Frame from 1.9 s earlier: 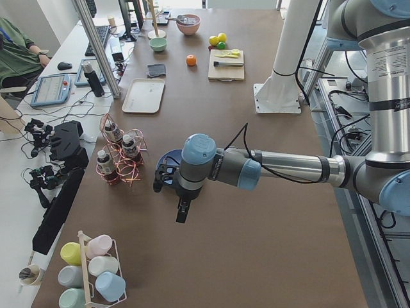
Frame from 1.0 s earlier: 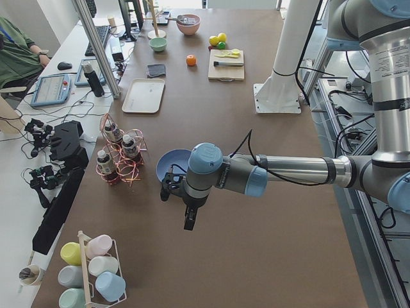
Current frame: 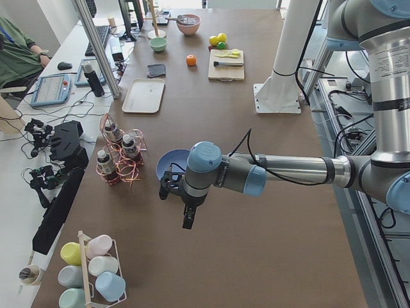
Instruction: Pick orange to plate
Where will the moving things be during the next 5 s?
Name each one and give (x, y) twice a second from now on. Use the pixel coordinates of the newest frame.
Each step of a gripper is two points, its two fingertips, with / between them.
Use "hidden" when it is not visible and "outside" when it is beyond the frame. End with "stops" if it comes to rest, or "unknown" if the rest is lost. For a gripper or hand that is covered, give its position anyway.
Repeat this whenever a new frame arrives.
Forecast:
robot's left gripper: (186, 226)/(190, 203) (186, 225)/(190, 202) (186, 225)/(190, 202) (186, 226)/(190, 203) (186, 227)/(190, 204) (187, 229)/(191, 205) (187, 229)/(191, 206) (187, 228)/(191, 205) (186, 222)/(190, 198) (179, 218)/(184, 195) (173, 212)/(180, 190)

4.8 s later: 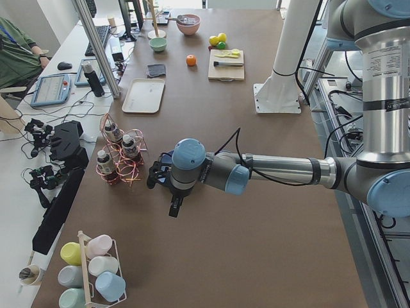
blue plate: (177, 169) (177, 169) (177, 169) (177, 169) (177, 169) (180, 169) (182, 168) (185, 168) (185, 148) (184, 125) (184, 103)
robot's left gripper: (174, 213)/(181, 191) (169, 213)/(177, 191) (169, 204)/(175, 184) (174, 200)/(179, 182) (178, 197)/(183, 180) (181, 195)/(185, 180) (180, 192)/(182, 186) (178, 188)/(179, 187) (170, 165)/(170, 165) (177, 138)/(177, 137) (187, 118)/(187, 117)
robot's right gripper: (205, 8)/(206, 3) (203, 7)/(204, 3) (198, 10)/(200, 5) (195, 13)/(197, 8) (192, 16)/(194, 12) (191, 17)/(194, 13) (191, 18)/(193, 13) (191, 18)/(193, 13) (190, 19)/(193, 15) (188, 25)/(190, 20) (186, 36)/(188, 31)

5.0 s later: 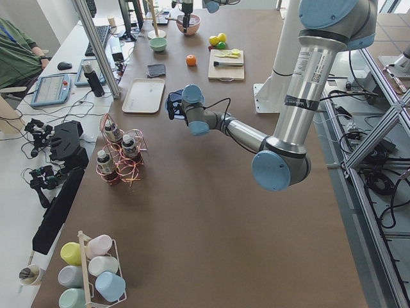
blue plate: (183, 103) (191, 95) (198, 88) (197, 90) (196, 92) stops
orange: (191, 60) (191, 60) (191, 60) (191, 60) (191, 60) (191, 60) (191, 60) (191, 60) (193, 60) (195, 66) (197, 72)
robot's left gripper: (187, 119)/(187, 119) (197, 105)/(197, 104) (205, 102)/(205, 101) (203, 104)/(203, 103) (200, 106)/(199, 103) (197, 114)/(195, 102) (196, 114)/(193, 100) (195, 113)/(193, 100) (191, 113)/(189, 99) (174, 123)/(177, 109) (162, 150)/(171, 135)
robot's right gripper: (186, 36)/(188, 30) (186, 44)/(188, 39) (187, 51)/(189, 45) (188, 55)/(190, 49) (189, 57)/(191, 51) (189, 62)/(190, 55) (188, 66)/(190, 60) (189, 66)/(190, 61) (189, 63)/(190, 58) (188, 68)/(189, 63) (193, 79)/(194, 73)

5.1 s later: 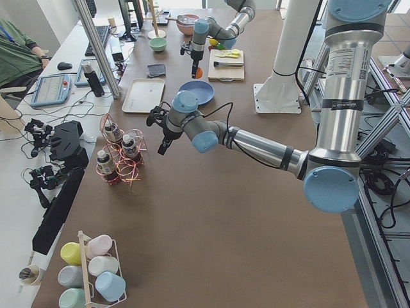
orange: (197, 73) (198, 81) (199, 89) (197, 92) stops
robot's left gripper: (161, 155)/(170, 140) (160, 172)/(168, 153) (160, 177)/(168, 158) (160, 178)/(167, 158) (160, 177)/(167, 158) (160, 177)/(167, 157) (159, 176)/(167, 157) (166, 188)/(172, 168) (168, 209)/(176, 187) (171, 227)/(180, 204) (175, 238)/(183, 214)
robot's right gripper: (194, 81)/(195, 75) (197, 91)/(198, 84) (195, 96)/(196, 90) (192, 98)/(194, 92) (193, 99)/(194, 91) (192, 92)/(193, 83) (194, 72)/(196, 64) (191, 46)/(191, 38) (193, 21)/(191, 14) (202, 6)/(200, 0) (208, 2)/outside

